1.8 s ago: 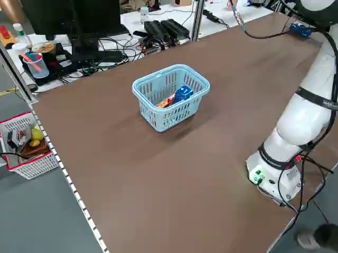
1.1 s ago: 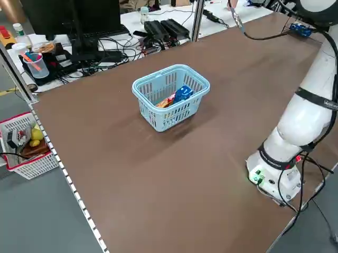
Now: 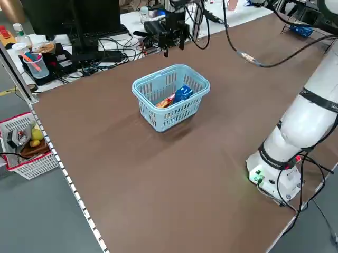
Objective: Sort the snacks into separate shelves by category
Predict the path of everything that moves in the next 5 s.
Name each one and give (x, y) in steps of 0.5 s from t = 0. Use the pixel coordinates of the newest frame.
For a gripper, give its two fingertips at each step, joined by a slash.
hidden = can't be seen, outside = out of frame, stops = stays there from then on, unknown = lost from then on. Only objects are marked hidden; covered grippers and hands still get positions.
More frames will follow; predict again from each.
blue snack box: (183, 99) (183, 99) (183, 99) (183, 99) (183, 98) (182, 93) (182, 89) (197, 72) (221, 45) (245, 32) (263, 44)
left gripper: (166, 56)/(182, 49) (173, 76)/(187, 68) (177, 90)/(190, 82) (178, 92)/(189, 85) (178, 93)/(189, 88) (178, 89)/(189, 83) (178, 85)/(189, 78) (194, 65)/(204, 59) (220, 35)/(228, 30) (246, 21)/(253, 17) (265, 35)/(271, 32)

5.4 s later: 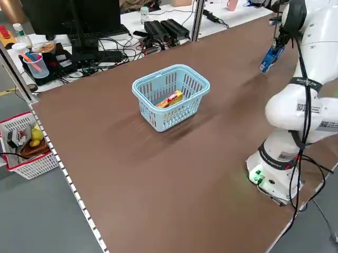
left gripper: (275, 51)/(280, 48) (274, 53)/(279, 50) (269, 50)/(274, 47) (258, 39)/(263, 35) (248, 28)/(251, 23) (220, 38)/(218, 33) (195, 55)/(189, 48) (179, 78)/(170, 69) (179, 88)/(170, 79) (179, 98)/(170, 90) (178, 102)/(170, 95)
right gripper: outside outside outside outside outside outside outside (273, 32)/(279, 28) (273, 37)/(280, 33) (273, 43)/(280, 38) (273, 44)/(280, 40)

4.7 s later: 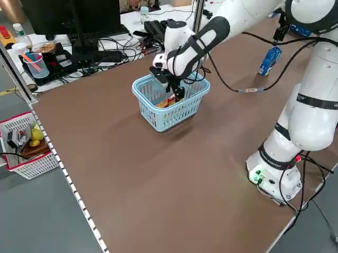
yellow and red wafer box: (170, 104) (169, 104) (168, 104) (168, 102) (168, 91) (168, 81) (170, 71) (173, 65) (176, 60) (180, 55) (181, 52)
left gripper: (179, 102)/(170, 94) (177, 102)/(170, 95) (175, 102)/(170, 96) (174, 100)/(170, 95) (177, 88)/(173, 83) (179, 76)/(175, 70) (181, 68)/(177, 61) (184, 61)/(180, 55) (187, 56)/(183, 50) (190, 52)/(186, 45) (192, 49)/(188, 42)

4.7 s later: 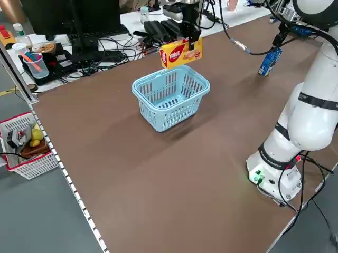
yellow and red wafer box: (181, 53) (181, 52) (182, 51) (182, 50) (196, 46) (210, 42) (226, 43) (244, 48) (261, 53) (261, 56) (261, 60)
left gripper: (192, 50)/(187, 43) (192, 48)/(188, 42) (192, 47)/(188, 41) (192, 46)/(188, 40) (206, 42)/(202, 36) (220, 38)/(216, 32) (235, 40)/(232, 35) (253, 45)/(249, 40) (270, 51)/(267, 46) (268, 55)/(265, 51) (266, 59)/(263, 55)

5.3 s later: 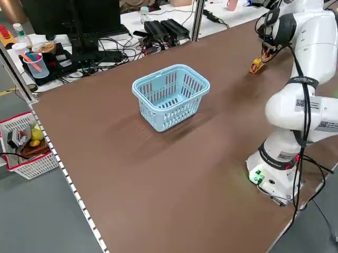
left gripper: (265, 62)/(262, 58) (268, 63)/(264, 60) (270, 64)/(265, 60) (270, 64)/(265, 59) (270, 64)/(264, 58) (266, 53)/(258, 47) (261, 39)/(251, 33) (256, 25)/(243, 20) outside outside outside

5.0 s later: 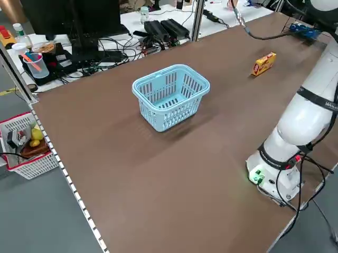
right gripper: outside outside outside outside outside (270, 25)/(282, 31) (270, 28)/(281, 35) (269, 33)/(280, 40) (268, 40)/(279, 46) (267, 46)/(278, 52) (266, 48)/(277, 53)

